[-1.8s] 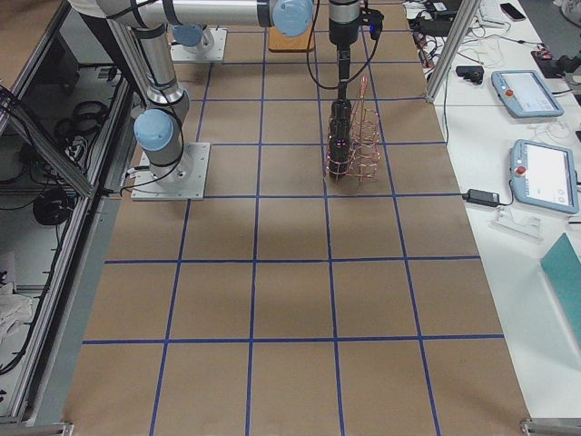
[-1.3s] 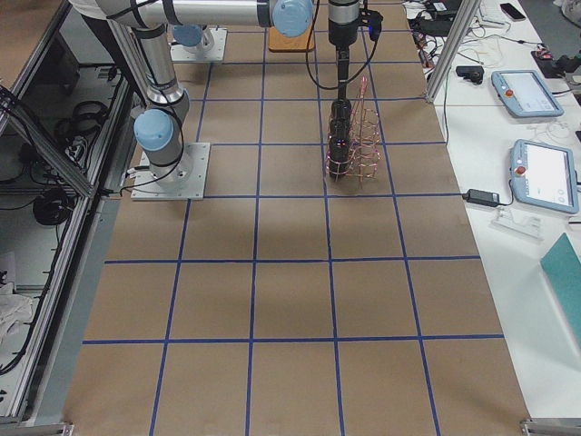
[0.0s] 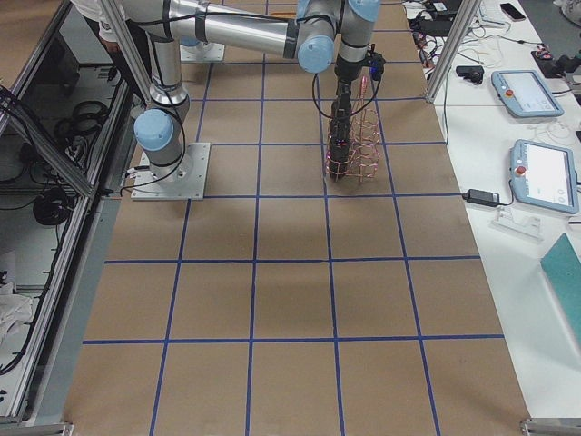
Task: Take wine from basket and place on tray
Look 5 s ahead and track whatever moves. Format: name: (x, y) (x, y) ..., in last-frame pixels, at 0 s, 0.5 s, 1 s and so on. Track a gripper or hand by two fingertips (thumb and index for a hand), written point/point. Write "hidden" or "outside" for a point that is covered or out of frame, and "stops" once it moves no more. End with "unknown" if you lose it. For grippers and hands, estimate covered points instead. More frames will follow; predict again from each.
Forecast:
dark wine bottle: (341, 140) (341, 140) (341, 140) (333, 129) (322, 115) (309, 102) (288, 92) (292, 78) (302, 62) (302, 59) (297, 62)
robot's right gripper: (339, 94)/(339, 112) (338, 100)/(338, 117) (340, 107)/(340, 114) (343, 100)/(343, 106) (337, 75)/(337, 81) (305, 69)/(305, 75) (285, 64)/(284, 70) (296, 48)/(294, 54) (301, 34)/(299, 40) (300, 30)/(298, 35) (295, 33)/(293, 39)

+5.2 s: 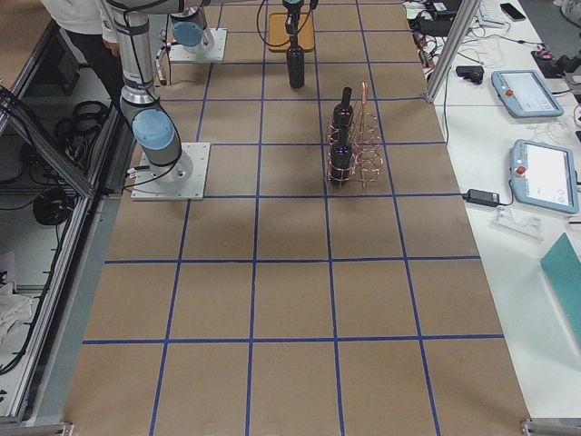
walking person's right-side hand: (113, 52)/(117, 55) (107, 53)/(113, 56) (102, 54)/(109, 57) (97, 59)/(105, 62) (92, 78)/(100, 82) (87, 98)/(96, 101) (81, 119)/(90, 123) (50, 159)/(62, 163) (20, 199)/(33, 204) outside outside
robot's left gripper: outside outside outside outside outside outside outside outside outside (291, 9)/(292, 22) (296, 24)/(297, 36)
robot's right gripper: (294, 35)/(292, 40) (293, 37)/(291, 42) (293, 35)/(291, 41) (300, 24)/(295, 38) (310, 30)/(305, 44) (320, 51)/(319, 67) (321, 67)/(322, 84) (319, 63)/(316, 81) stops

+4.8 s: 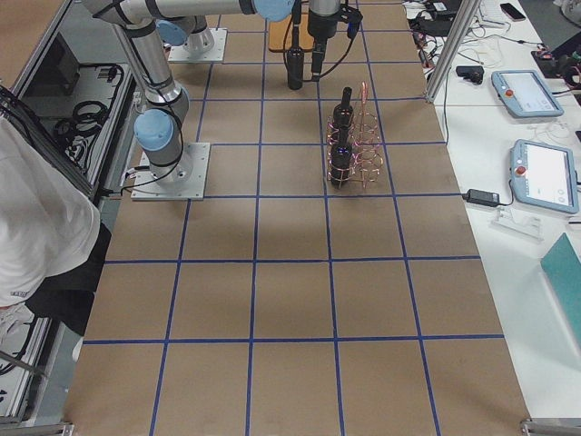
dark wine bottle: (295, 64) (295, 64) (295, 64) (295, 64) (295, 64) (294, 58) (292, 43) (290, 31) (288, 19) (286, 8) (289, 9)
walking person's right-side hand: outside outside outside outside outside outside (40, 249)/(42, 253) (41, 247)/(43, 251) (42, 244)/(44, 249) (43, 241)/(45, 246) (44, 220)/(47, 225)
seated person's hand: outside outside (558, 5)/(556, 11) (545, 8)/(541, 14) (528, 12)/(522, 17) (517, 15)/(511, 20) (515, 17)/(508, 22) stops
robot's left gripper: (294, 19)/(295, 31) (297, 30)/(298, 42) (297, 34)/(298, 42) (295, 35)/(296, 42) (292, 34)/(292, 41) (293, 33)/(294, 38) (289, 16)/(289, 21) outside outside outside outside

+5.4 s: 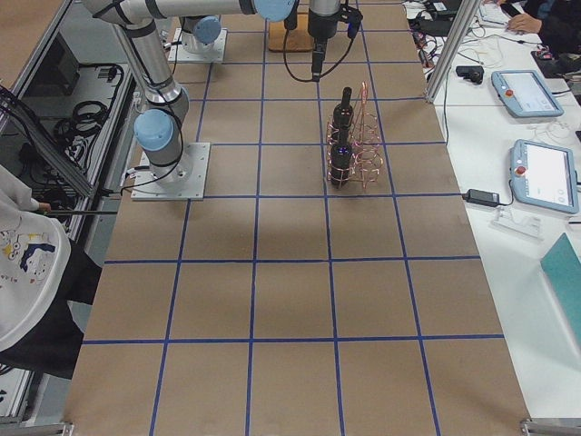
walking person's left-side hand: outside (13, 322)/(6, 330) (14, 330)/(8, 338) (16, 339)/(10, 348) (18, 328)/(13, 336) (21, 316)/(15, 324) (24, 319)/(18, 327) (26, 330)/(20, 339) (29, 337)/(23, 346) stops
seated person's hand: (515, 17)/(507, 24) (499, 6)/(491, 9) (491, 2)/(482, 4) stops

